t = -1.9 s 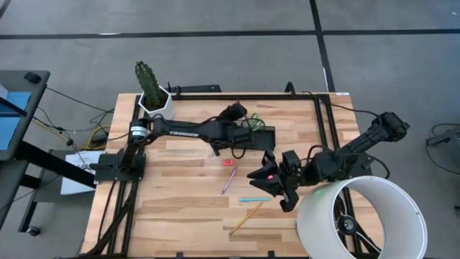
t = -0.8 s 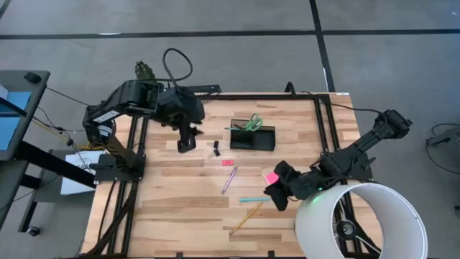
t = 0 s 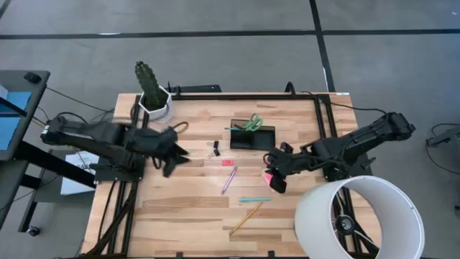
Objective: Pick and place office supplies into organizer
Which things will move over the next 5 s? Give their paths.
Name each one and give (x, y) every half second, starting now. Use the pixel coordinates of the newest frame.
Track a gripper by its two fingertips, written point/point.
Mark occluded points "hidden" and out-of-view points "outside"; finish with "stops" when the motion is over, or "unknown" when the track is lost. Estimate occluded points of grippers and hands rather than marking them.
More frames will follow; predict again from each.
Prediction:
teal pen: (254, 199) (254, 199) (254, 199) (254, 199) (254, 199) (251, 195) (246, 168) (242, 128) (239, 125) (243, 129) (241, 129)
robot's left gripper: (190, 154)/(191, 160) (223, 176)/(223, 182) (243, 196)/(243, 202) (239, 195)/(239, 201) (238, 196)/(238, 202) (237, 200)/(237, 200) (230, 164)/(230, 164) (223, 124)/(223, 124) (217, 120)/(217, 120) (221, 122)/(221, 122) (223, 126)/(223, 126)
robot's right gripper: (266, 172)/(267, 168) (255, 183)/(255, 179) (254, 176)/(254, 173) (253, 174)/(254, 170) (253, 174)/(254, 170) (253, 174)/(254, 170) (237, 158)/(239, 155) (237, 145)/(237, 141) stops

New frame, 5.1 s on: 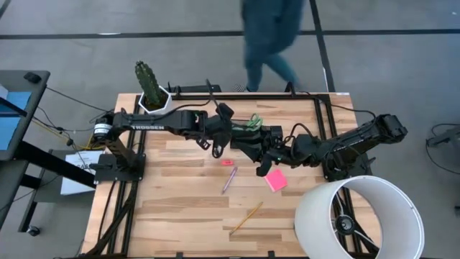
robot's left gripper: (224, 124)/(224, 124) (227, 124)/(227, 124) (224, 118)/(224, 118) (230, 115)/(230, 115) (232, 115)/(232, 115) (233, 115)/(233, 115) (238, 115)/(236, 118) (230, 113)/(228, 118) (208, 149)/(208, 156) (207, 186)/(210, 191) (222, 216)/(224, 221)
robot's right gripper: (235, 143)/(236, 139) (235, 143)/(235, 139) (236, 145)/(236, 142) (235, 145)/(236, 141) (235, 145)/(236, 141) (236, 147)/(236, 143) (236, 147)/(236, 143) (240, 155)/(240, 152) (250, 178)/(249, 173) (246, 176)/(245, 172) (244, 171)/(243, 167)

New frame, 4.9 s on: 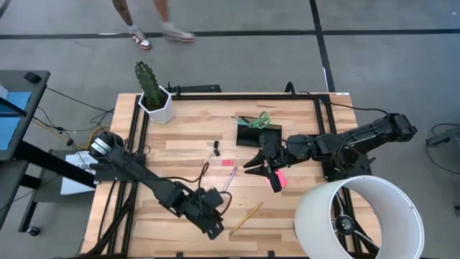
yellow pencil: (246, 218) (246, 218) (247, 218) (248, 219) (249, 220) (249, 221) (249, 221) (249, 221) (248, 221) (245, 218) (238, 208)
robot's left gripper: (220, 214)/(223, 219) (224, 226)/(226, 231) (230, 229)/(231, 235) (230, 234)/(231, 240) (230, 229)/(231, 235) (208, 224)/(210, 229) (196, 190)/(199, 195) (188, 184)/(191, 189) (183, 180)/(186, 186) (179, 178)/(182, 184) (180, 176)/(183, 181)
robot's right gripper: (244, 171)/(243, 167) (243, 173)/(243, 169) (238, 177)/(238, 173) (232, 184)/(231, 180) (233, 187)/(232, 183) (258, 209)/(255, 205) (244, 216)/(242, 212) (252, 223)/(249, 220) (244, 219)/(241, 216) (241, 217)/(240, 216) (230, 207)/(230, 207)

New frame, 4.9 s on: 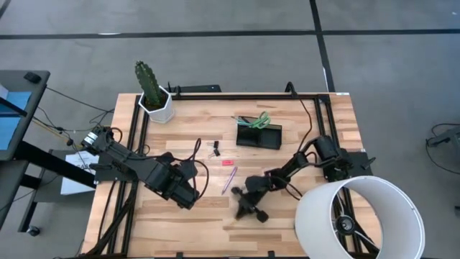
yellow pencil: (242, 217) (230, 171) (252, 126) (257, 119) hidden hidden hidden hidden hidden hidden hidden
robot's left gripper: (180, 176)/(183, 182) (182, 168)/(185, 173) (181, 157)/(184, 163) (183, 149)/(186, 155) (184, 133)/(186, 139) (183, 124)/(184, 130) (182, 119)/(183, 125) (181, 118)/(183, 124) (173, 124)/(176, 130) (165, 127)/(168, 132) (175, 135)/(179, 139)
robot's right gripper: (234, 213)/(234, 212) (221, 170)/(221, 170) (253, 121)/(253, 120) (261, 116)/(261, 115) (255, 118)/(255, 118) (251, 125)/(251, 124) (248, 124)/(247, 123) (247, 127)/(246, 120) (232, 148)/(229, 143) (238, 184)/(234, 181) (242, 176)/(237, 173)

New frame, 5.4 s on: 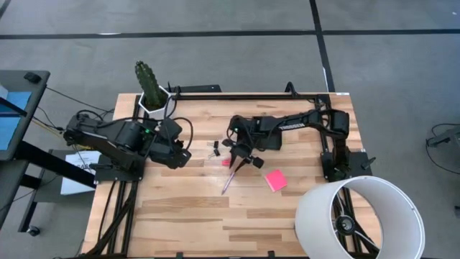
purple pen: (229, 180) (229, 180) (228, 180) (226, 179) (222, 172) (242, 145) (257, 126) hidden hidden hidden hidden
robot's right gripper: (235, 172)/(230, 170) (232, 183)/(227, 180) (232, 182)/(228, 179) (230, 182)/(229, 182) (221, 174)/(220, 173) (241, 132)/(241, 130) (264, 114)/(263, 112) (257, 118)/(257, 117) (255, 121)/(254, 119) (252, 117)/(250, 114) (250, 115)/(247, 110)

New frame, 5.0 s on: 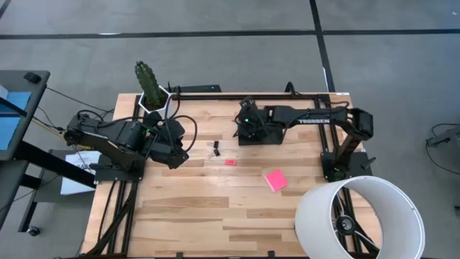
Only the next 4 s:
teal pen: hidden hidden (248, 124) (248, 124) (248, 124) (248, 121) (249, 117) stops
purple pen: hidden hidden (249, 121) (249, 121) (249, 121) (249, 118) (250, 114) stops
pink eraser: (231, 163) (231, 163) (231, 163) (231, 163) (231, 163) (230, 158) (229, 153) (228, 151) (227, 150)
green pen: (242, 123) (242, 123) (242, 123) (242, 123) (242, 123) (243, 120) (243, 115) (243, 112) (243, 110)
robot's left gripper: (178, 131)/(182, 137) (166, 120)/(170, 125) (157, 122)/(161, 127) (158, 124)/(162, 128) (159, 123)/(162, 127) (159, 125)/(163, 129) stops
robot's right gripper: (250, 115)/(247, 110) (246, 142)/(245, 138) (241, 170)/(240, 167) (243, 161)/(243, 158) (239, 163)/(239, 159) (229, 170)/(229, 161) (228, 158)/(229, 150) (227, 154)/(229, 147) (225, 159)/(226, 153)

